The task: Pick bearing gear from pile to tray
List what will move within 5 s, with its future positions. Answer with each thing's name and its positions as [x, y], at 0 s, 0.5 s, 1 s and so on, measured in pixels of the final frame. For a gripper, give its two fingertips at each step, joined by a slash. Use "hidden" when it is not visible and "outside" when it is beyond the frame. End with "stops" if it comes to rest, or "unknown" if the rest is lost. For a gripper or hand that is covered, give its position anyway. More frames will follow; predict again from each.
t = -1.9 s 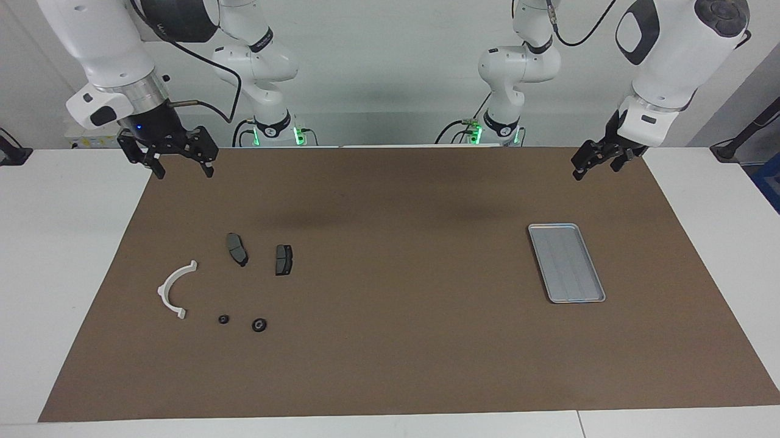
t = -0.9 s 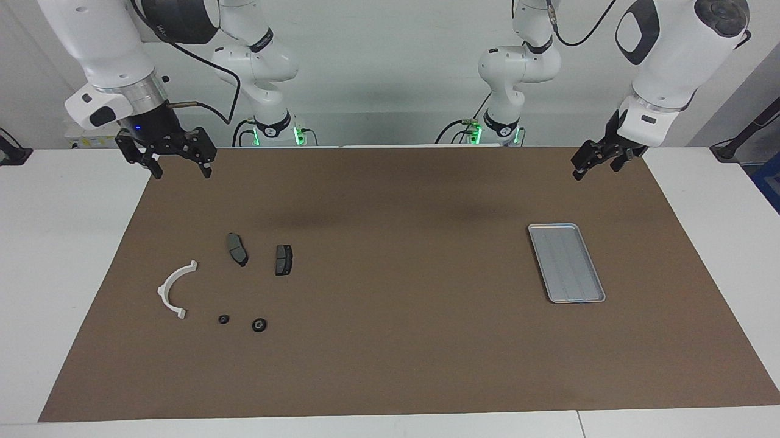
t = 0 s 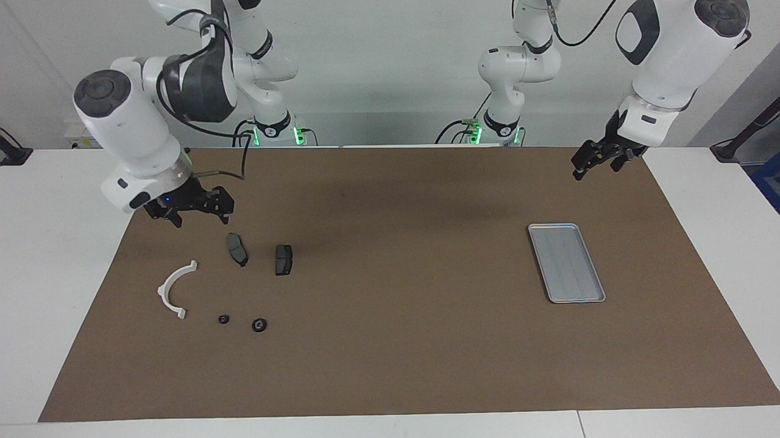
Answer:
larger black bearing gear: [260, 325] [260, 325] [260, 325] [260, 325] [260, 325] [260, 325] [260, 325] [263, 322] [268, 317] stops
robot's right gripper: [181, 224]/[224, 221] [208, 278]/[247, 277] [230, 304]/[267, 305] [239, 314]/[275, 316] [239, 319]/[274, 320] [243, 323]/[273, 324] [252, 325]/[268, 325] [255, 322]/[268, 322] [263, 315]/[277, 316] stops

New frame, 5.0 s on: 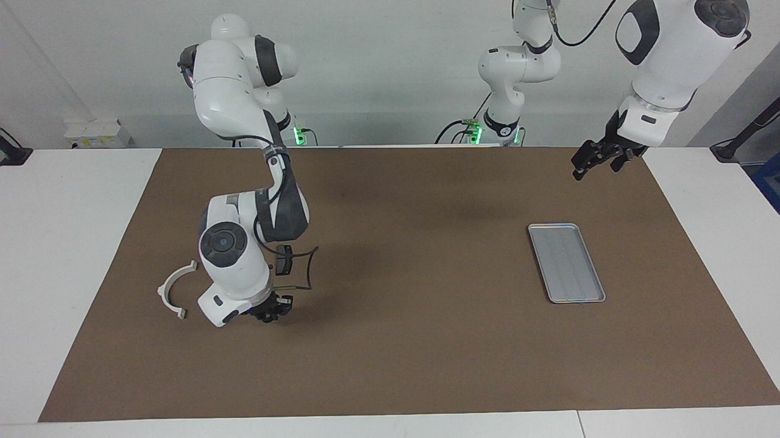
larger black bearing gear: [267, 316] [339, 299] [423, 267] [437, 264] stops
robot's left gripper: [580, 177]/[614, 168] [580, 177]/[614, 168] [580, 177]/[614, 168] [580, 177]/[614, 168] [580, 177]/[614, 168] [580, 177]/[614, 168] [568, 178]/[603, 170] [502, 204]/[529, 191] [439, 240]/[468, 227] [428, 271]/[455, 259] [429, 275]/[452, 265]
robot's right gripper: [260, 316]/[274, 316] [327, 299]/[340, 302] [414, 264]/[426, 270] [431, 263]/[442, 268] [430, 264]/[441, 270] [367, 275]/[402, 287] [245, 292]/[286, 295] [192, 306]/[231, 308] [200, 312]/[238, 313] [205, 318]/[239, 319] [208, 321]/[238, 321]

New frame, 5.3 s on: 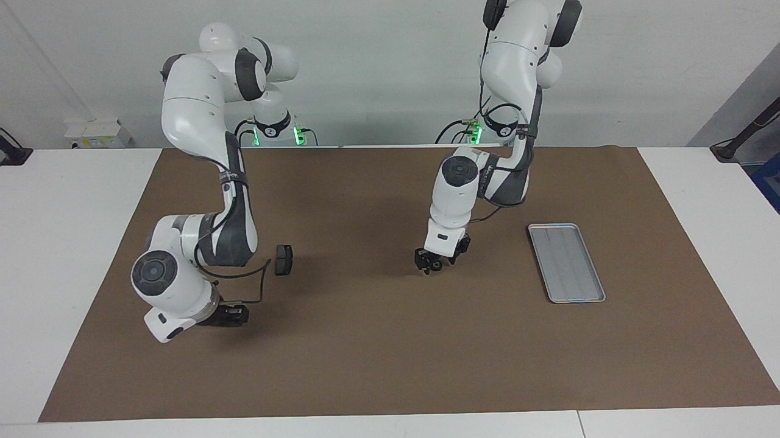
larger black bearing gear: [436, 265] [436, 265] [439, 264] [487, 255] [559, 242] [559, 241] [567, 241] [563, 244] stops
smaller black bearing gear: [224, 319] [224, 319] [226, 321] [237, 318] [293, 302] [398, 276] [442, 264] stops
robot's left gripper: [427, 274]/[450, 264] [424, 271]/[445, 263] [428, 268]/[438, 264] [488, 253]/[499, 249] [555, 242]/[567, 240] [552, 240]/[564, 239] [562, 241]/[573, 240] [556, 245]/[567, 243] [554, 247]/[565, 245] [550, 247]/[569, 244] [510, 257]/[538, 250]
robot's right gripper: [209, 321]/[239, 321] [213, 321]/[238, 322] [223, 322]/[233, 322] [224, 319]/[233, 319] [282, 302]/[291, 303] [387, 273]/[394, 277] [434, 262]/[441, 266] [440, 263]/[446, 268] [430, 262]/[449, 276] [346, 254]/[382, 267] [225, 228]/[270, 228]

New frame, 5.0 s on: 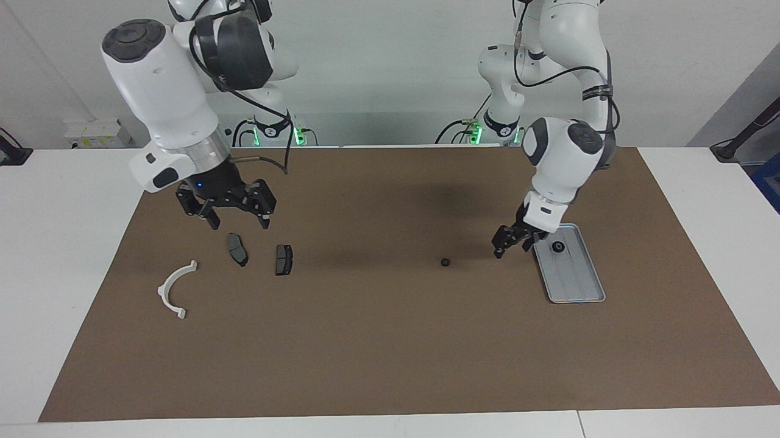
smaller black bearing gear: [445, 263] [445, 263] [445, 263] [445, 263] [444, 263] [492, 264] [554, 265] [567, 273] stops
robot's left gripper: [504, 257]/[530, 250] [435, 267]/[460, 260] [439, 269]/[458, 263] [438, 269]/[454, 263] [443, 267]/[450, 265] [491, 267]/[499, 264] [563, 267]/[571, 265] [568, 277]/[576, 275] [566, 280]/[573, 278] [569, 279]/[576, 278] [563, 279]/[585, 275]
robot's right gripper: [220, 226]/[265, 226] [181, 193]/[226, 190] [172, 184]/[218, 183] stops

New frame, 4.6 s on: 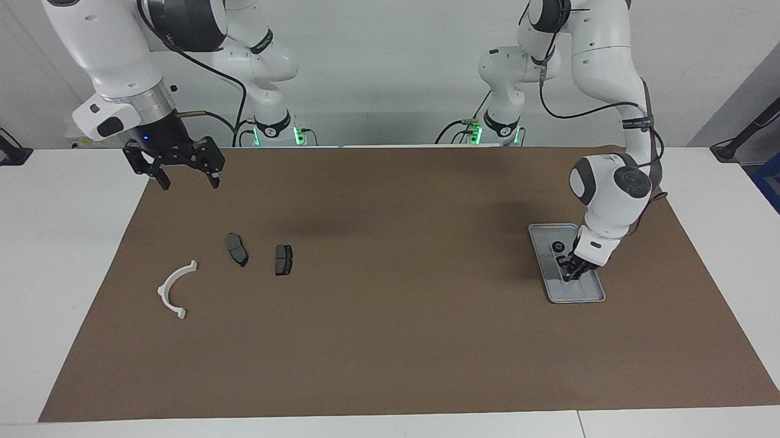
robot's left gripper: [569, 279]/[577, 278] [566, 275]/[595, 269] [589, 210]/[625, 203] [600, 151]/[637, 145] [598, 175]/[636, 169] [599, 167]/[638, 162] [600, 164]/[639, 159] [599, 157]/[638, 151] [600, 145]/[639, 139] [592, 155]/[631, 149] [587, 160]/[625, 155]

